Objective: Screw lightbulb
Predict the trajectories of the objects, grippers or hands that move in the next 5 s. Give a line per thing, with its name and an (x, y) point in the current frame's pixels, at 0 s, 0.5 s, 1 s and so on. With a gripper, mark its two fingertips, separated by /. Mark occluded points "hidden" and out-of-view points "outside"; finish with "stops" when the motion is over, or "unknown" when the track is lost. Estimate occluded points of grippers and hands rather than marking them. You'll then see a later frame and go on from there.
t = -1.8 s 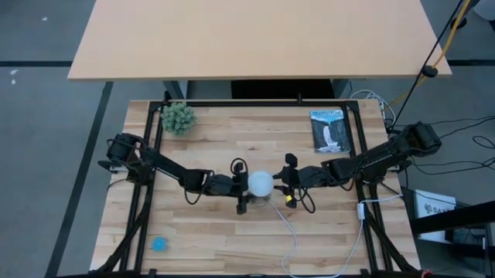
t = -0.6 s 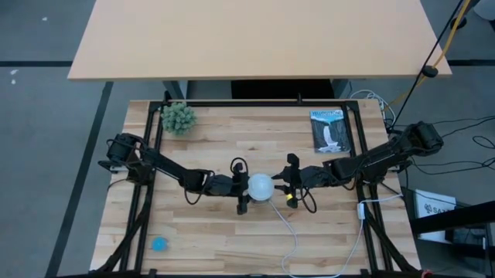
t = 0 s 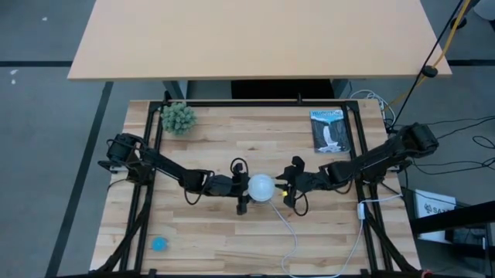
white light bulb: (261, 188) (261, 188) (261, 188) (261, 188) (263, 186) (264, 187) (259, 190) (252, 190) (250, 190) stops
round metal lamp socket base: (259, 195) (259, 195) (259, 195) (258, 195) (257, 197) (256, 199) (253, 199) (249, 198) stops
robot's right gripper: (274, 185)/(276, 179) (276, 182)/(276, 181) (268, 185)/(268, 184) (266, 195)/(266, 195) (264, 188)/(264, 188) (265, 193)/(265, 193) (263, 193)/(263, 193) (257, 193)/(257, 193) stops

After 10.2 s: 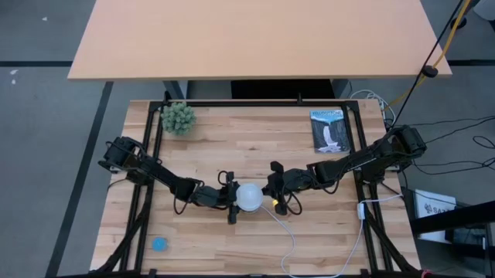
robot's left gripper: (254, 192)/(254, 204) (254, 190)/(255, 202) (254, 190)/(255, 202) (254, 189)/(256, 201) (254, 188)/(256, 202) (254, 190)/(255, 206) (251, 187)/(254, 204) (244, 190)/(247, 206) (242, 195)/(244, 211) stops

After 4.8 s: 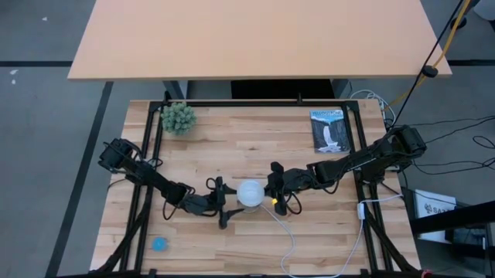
white light bulb: (251, 193) (244, 187) (240, 161) (237, 134) (230, 132) (223, 128) (219, 120) (219, 112) (219, 113) (220, 117) (221, 121)
robot's left gripper: (243, 194)/(245, 210) (243, 194)/(245, 210) (244, 191)/(246, 207) (239, 179)/(245, 194) (224, 170)/(232, 178) (226, 170)/(234, 177) (223, 171)/(231, 180) (223, 170)/(231, 180) (223, 170)/(231, 180) (227, 163)/(235, 172) (228, 160)/(236, 168)
robot's right gripper: (258, 194)/(258, 194) (257, 192)/(257, 192) (260, 193)/(260, 193) (262, 184)/(262, 184) (263, 161)/(263, 161) (236, 130)/(237, 129) (236, 127)/(236, 121) (222, 118)/(224, 106) (232, 117)/(238, 109) (265, 135)/(270, 127) (274, 144)/(280, 136)

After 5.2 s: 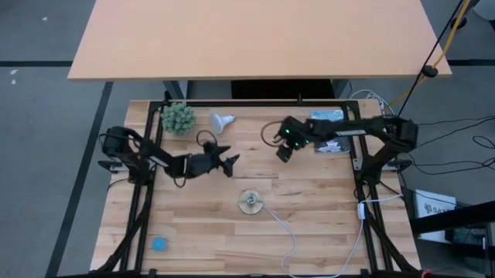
white light bulb: (221, 122) (221, 121) (221, 120) (240, 121) (258, 122) (238, 112) (258, 127) (273, 135) (280, 139) (276, 137) (267, 132)
robot's left gripper: (231, 148)/(240, 156) (218, 101)/(227, 106) (220, 111)/(220, 111) (244, 132)/(245, 132) (245, 119)/(245, 119) (230, 116)/(230, 116) (249, 128)/(249, 128) (260, 141)/(260, 141) (255, 128)/(255, 128) (251, 123)/(251, 123) (248, 120)/(248, 120)
robot's right gripper: (279, 151)/(285, 144) (275, 160)/(281, 152) (273, 166)/(279, 158) (270, 165)/(274, 156) (269, 162)/(274, 154) (269, 161)/(274, 153) (269, 146)/(276, 139) (271, 146)/(279, 141) (276, 150)/(284, 147) (282, 137)/(291, 131) (276, 142)/(283, 136)

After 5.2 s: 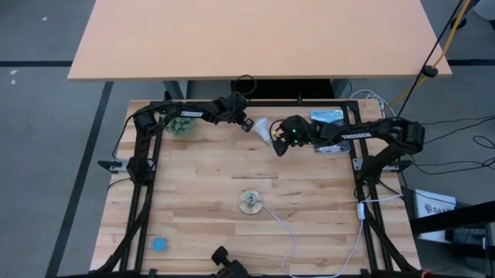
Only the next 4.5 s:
white light bulb: (263, 130) hidden hidden hidden (278, 164) (261, 183) (248, 193) (248, 193) (249, 195) (250, 191)
robot's left gripper: (244, 117)/(244, 117) (253, 130)/(253, 130) (252, 133)/(252, 133) (241, 127)/(241, 127) (248, 153)/(248, 153) (245, 180)/(245, 180) (243, 189)/(243, 189) stops
robot's right gripper: (272, 143)/(279, 136) (261, 150)/(266, 141) (262, 151)/(265, 143) (289, 158)/(291, 153) (278, 174)/(278, 168) (259, 193)/(258, 186) (247, 203)/(246, 195) (244, 201)/(244, 191) (247, 202)/(248, 192) (250, 200)/(250, 189)

